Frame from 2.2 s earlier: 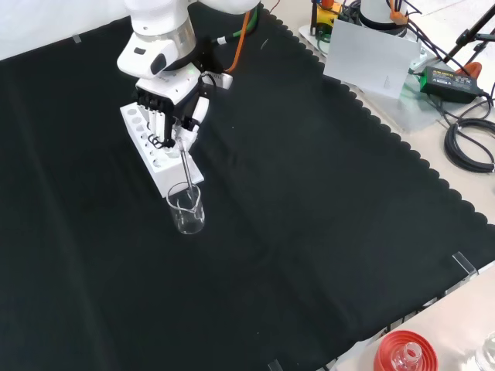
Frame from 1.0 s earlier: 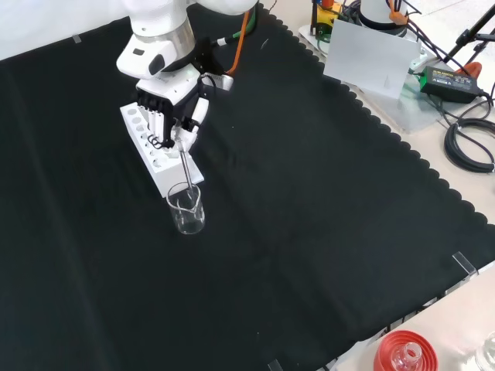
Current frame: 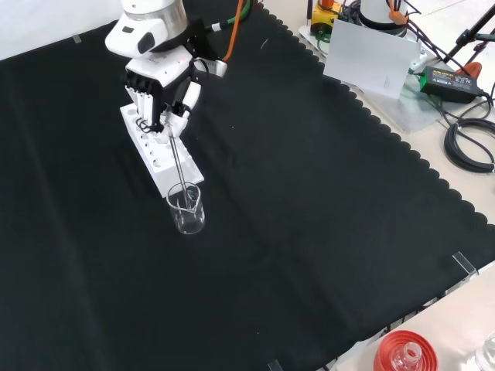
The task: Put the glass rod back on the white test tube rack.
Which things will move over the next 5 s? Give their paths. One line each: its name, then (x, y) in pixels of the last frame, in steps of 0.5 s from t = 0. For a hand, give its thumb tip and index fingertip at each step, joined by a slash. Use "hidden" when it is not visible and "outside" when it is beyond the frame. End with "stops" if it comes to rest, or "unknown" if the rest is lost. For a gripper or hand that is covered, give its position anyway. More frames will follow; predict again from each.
glass rod: (179, 167) (164, 149) (154, 134) (145, 121) (140, 113) (136, 106) (136, 102) (139, 99) (143, 97) (146, 98) (147, 104)
white five-fingered robot hand: (173, 131)/(162, 138) (158, 111)/(147, 117) (147, 94)/(136, 100) (138, 81)/(127, 86) (132, 72)/(122, 78) (128, 65)/(117, 71) (128, 61)/(117, 66) (132, 59)/(121, 64) (136, 57)/(125, 62) (140, 58)/(129, 62) (141, 64)/(129, 69)

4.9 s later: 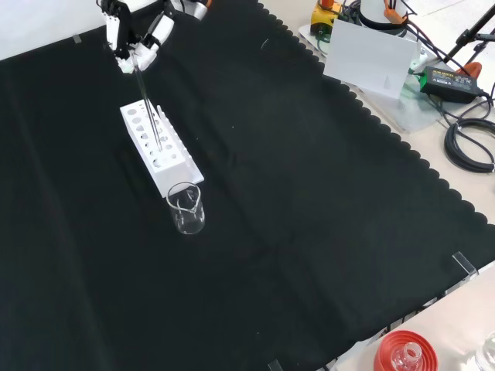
glass rod: (147, 102) (148, 110) (145, 113) (142, 117) (139, 114) (139, 111) (140, 110) (141, 110) (144, 116) (150, 129) (151, 137)
white five-fingered robot hand: (141, 63)/(129, 67) (141, 70)/(129, 76) (138, 75)/(127, 81) (134, 79)/(123, 85) (131, 76)/(120, 81) (131, 74)/(120, 79) (133, 75)/(122, 81) (134, 72)/(122, 78) (136, 76)/(126, 81) (142, 89)/(131, 95) (144, 100)/(133, 106)

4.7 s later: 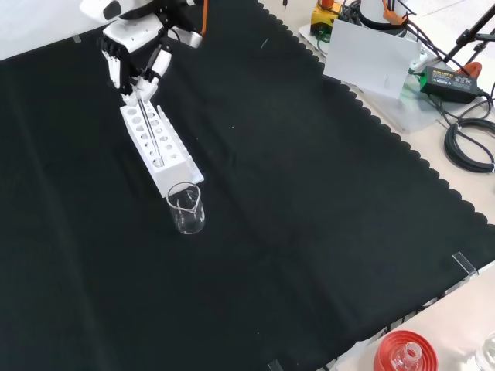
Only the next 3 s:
glass rod: (151, 134) (151, 139) (151, 142) (150, 142) (150, 142) (147, 143) (144, 144)
white five-fingered robot hand: (143, 95)/(132, 100) (144, 103)/(134, 109) (145, 109)/(135, 115) (145, 110)/(135, 116) (145, 110)/(134, 116) (145, 110)/(130, 115) (145, 109)/(126, 113)

